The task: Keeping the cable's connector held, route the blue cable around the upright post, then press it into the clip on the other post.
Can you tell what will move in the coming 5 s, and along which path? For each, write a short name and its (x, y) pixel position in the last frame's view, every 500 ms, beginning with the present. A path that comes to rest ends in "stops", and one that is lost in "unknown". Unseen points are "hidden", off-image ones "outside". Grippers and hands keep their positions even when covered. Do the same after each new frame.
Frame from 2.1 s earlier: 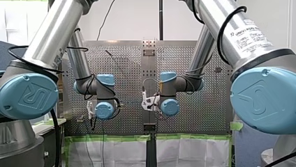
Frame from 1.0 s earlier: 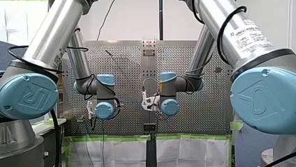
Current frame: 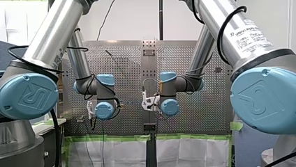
robot's left gripper: (116, 102) (116, 102) (116, 102) (116, 102) (116, 102) (116, 102) (116, 102) (116, 102) (118, 97) (119, 98) (118, 89)
robot's right gripper: (159, 98) (159, 98) (159, 98) (159, 98) (159, 98) (159, 98) (157, 102) (158, 107) (158, 107) (156, 105) (149, 91)

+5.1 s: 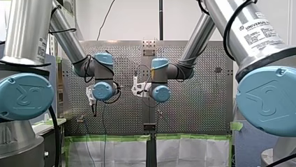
blue cable: (105, 109) (101, 101) (98, 96) (94, 92) (89, 87) (86, 83) (87, 80) (88, 79) (84, 82) (83, 85) (88, 91)
robot's left gripper: (117, 88) (111, 82) (108, 73) (105, 63) (98, 58) (97, 49) (98, 41) (97, 39) (93, 44) (96, 49) (100, 56)
robot's right gripper: (148, 87) (146, 66) (145, 61) (142, 59) (141, 53) (140, 45) (140, 35) (142, 29) (140, 37) (139, 43) (139, 50)

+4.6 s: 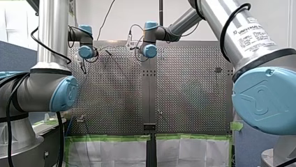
blue cable: (83, 86) (89, 92) (95, 97) (100, 101) (101, 100) (102, 96) (104, 92) (106, 90) (110, 92) (114, 94) (116, 95)
robot's left gripper: (96, 51) (101, 57) (103, 60) (103, 63) (101, 64) (102, 64) stops
robot's right gripper: (139, 45) (138, 52) (137, 65) (138, 70) (138, 77) (141, 90) (144, 106) (146, 119) (150, 134) (163, 145) (173, 145)

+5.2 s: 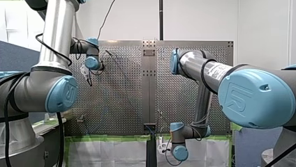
robot's left gripper: (103, 66) (103, 66) (102, 66) (102, 66) (102, 66) (102, 67) (101, 69) (101, 69) (100, 71) (97, 72) (94, 73)
robot's right gripper: (173, 146) (177, 153) (177, 153) (181, 143) (183, 132) (183, 128) (183, 119) (182, 115) (181, 115) stops

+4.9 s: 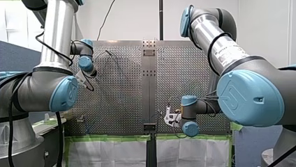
robot's left gripper: (94, 72) (94, 74) (96, 71) (93, 68) (96, 64) (98, 58) (97, 53) (96, 46) (98, 41) (106, 43) (105, 41)

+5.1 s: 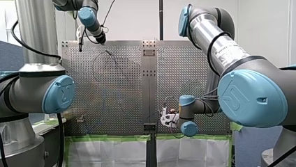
robot's left gripper: (104, 40) (105, 38) (104, 39) (104, 42) (103, 42) (99, 43) (97, 43) (98, 42) (108, 39) (117, 40) (117, 45)

